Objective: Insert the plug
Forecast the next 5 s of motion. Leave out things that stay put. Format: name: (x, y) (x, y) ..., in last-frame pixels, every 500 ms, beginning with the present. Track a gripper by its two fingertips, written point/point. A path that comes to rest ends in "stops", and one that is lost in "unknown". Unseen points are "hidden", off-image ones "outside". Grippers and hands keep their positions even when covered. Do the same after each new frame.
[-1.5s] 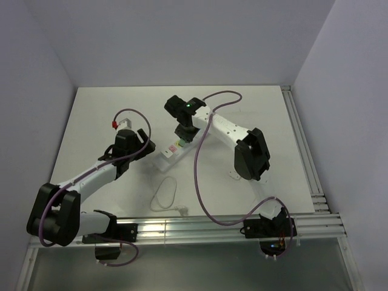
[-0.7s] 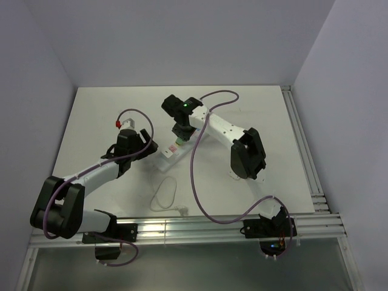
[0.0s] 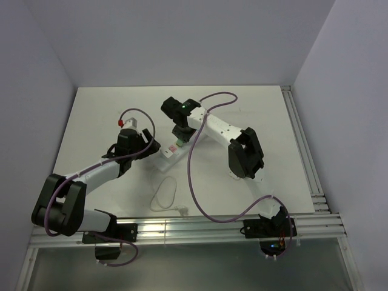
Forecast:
white USB charger block: (167, 154) (171, 155) (174, 156) (176, 157) (176, 157) (176, 156) (176, 156) (176, 156) (176, 156) hidden hidden
robot's left gripper: (147, 150)/(159, 145) (152, 151)/(164, 147) (159, 154)/(171, 150) (158, 155)/(170, 152) (158, 155)/(171, 151) (158, 155)/(171, 152) (158, 155)/(171, 152) (153, 149)/(167, 145) (145, 143)/(160, 139) (152, 142)/(169, 140) (176, 142)/(193, 146)
robot's right gripper: (181, 139)/(185, 142) (181, 139)/(185, 142) (183, 140)/(188, 142) (182, 139)/(187, 141) (182, 139)/(187, 141) (181, 141)/(186, 143) (181, 141)/(186, 143) (176, 140)/(189, 144) (186, 122)/(199, 128) (221, 140)/(235, 147) (235, 147)/(248, 155)

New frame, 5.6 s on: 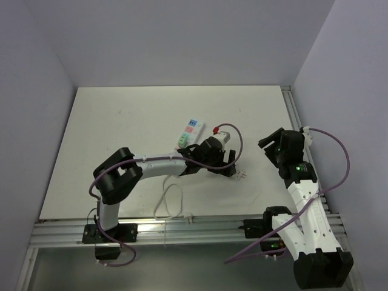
white pronged plug adapter: (238, 174) (238, 174) (238, 173) hidden hidden (222, 180) stops
robot's left gripper: (218, 166)/(235, 171) (230, 168)/(248, 174) (230, 166)/(248, 172) (231, 166)/(246, 172) (221, 168)/(233, 175) (205, 172)/(216, 184) (196, 169)/(207, 179) (200, 175)/(211, 181) (208, 177)/(215, 179) (212, 178)/(215, 179) (216, 179)/(216, 179)
robot's right gripper: (261, 141)/(271, 153) (267, 141)/(276, 153) (268, 142)/(276, 154) (268, 143)/(276, 155) (269, 141)/(277, 154) (264, 138)/(271, 150) (242, 158)/(249, 165) (231, 169)/(238, 175) (226, 174)/(232, 178) stops

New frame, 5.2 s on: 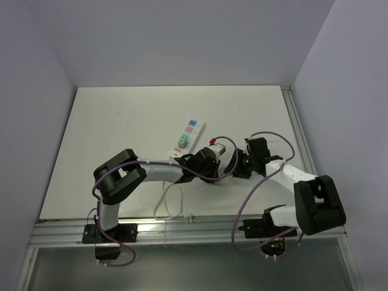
white pronged plug adapter: (222, 178) (218, 178) (215, 177) (214, 176) (215, 176) (216, 176) (215, 163) (209, 136) (200, 125) hidden hidden
robot's left gripper: (217, 178)/(217, 178) (217, 178)/(217, 178) (208, 180)/(208, 180) (211, 179)/(211, 179) (211, 179)/(211, 179) (201, 169)/(210, 174) (181, 151)/(193, 154) (156, 144)/(169, 141) (151, 160)/(163, 156) (161, 163)/(172, 159) (157, 171)/(170, 167)
robot's right gripper: (224, 172)/(231, 175) (225, 167)/(233, 170) (222, 169)/(230, 172) (218, 172)/(225, 175) (218, 172)/(220, 173) (217, 171)/(219, 172) (220, 159)/(222, 160) (212, 129)/(215, 130) (199, 121)/(202, 122) (198, 121)/(200, 122) (196, 123)/(199, 124)

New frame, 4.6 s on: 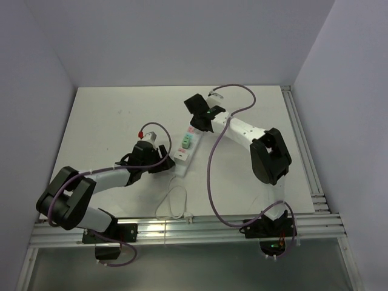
robot's left gripper: (162, 166)/(174, 163) (157, 170)/(169, 167) stops

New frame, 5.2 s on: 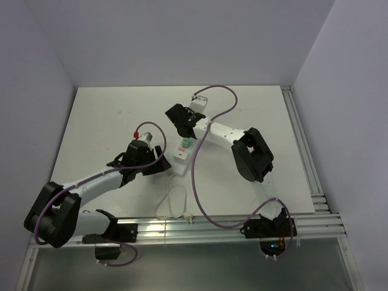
robot's left gripper: (158, 169)/(170, 166) (158, 165)/(171, 162) (161, 155)/(175, 152) (164, 153)/(177, 151) (164, 153)/(177, 150) (164, 153)/(177, 150) (164, 153)/(177, 150) (162, 155)/(175, 152) (159, 155)/(172, 152) (158, 155)/(172, 152) (162, 157)/(175, 155)

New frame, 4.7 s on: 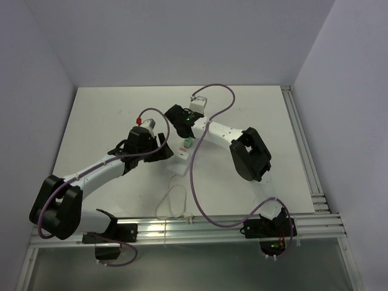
white power strip: (190, 148) (190, 148) (190, 147) (188, 147) (185, 148) (187, 154) (194, 161) (199, 159) stops
green plug: (188, 142) (189, 142) (188, 142) (187, 142) (184, 142) (185, 148) (190, 156) hidden (196, 154) stops
white pronged plug adapter: hidden hidden hidden hidden hidden hidden hidden hidden (186, 127) (177, 142) (174, 149)
white USB charger block: (182, 157) (183, 156) (184, 156) (184, 156) (183, 157) (188, 163) (195, 170) stops
robot's left gripper: (159, 156)/(173, 153) (163, 156)/(175, 154) (164, 156)/(176, 154) (164, 156)/(176, 154) (153, 153)/(164, 148) (171, 162)/(181, 158) (180, 180)/(190, 176) (173, 178)/(184, 173) (158, 157)/(166, 154) (165, 152)/(170, 155) (168, 153)/(169, 157)
robot's right gripper: (197, 127)/(200, 127) (196, 126)/(199, 127) (195, 125)/(197, 126) (192, 124)/(195, 124) (189, 124)/(192, 125) (187, 128)/(190, 128) (187, 138)/(190, 138) (189, 136)/(192, 136) (189, 127)/(192, 127) (179, 144)/(181, 143) (177, 149)/(178, 148)

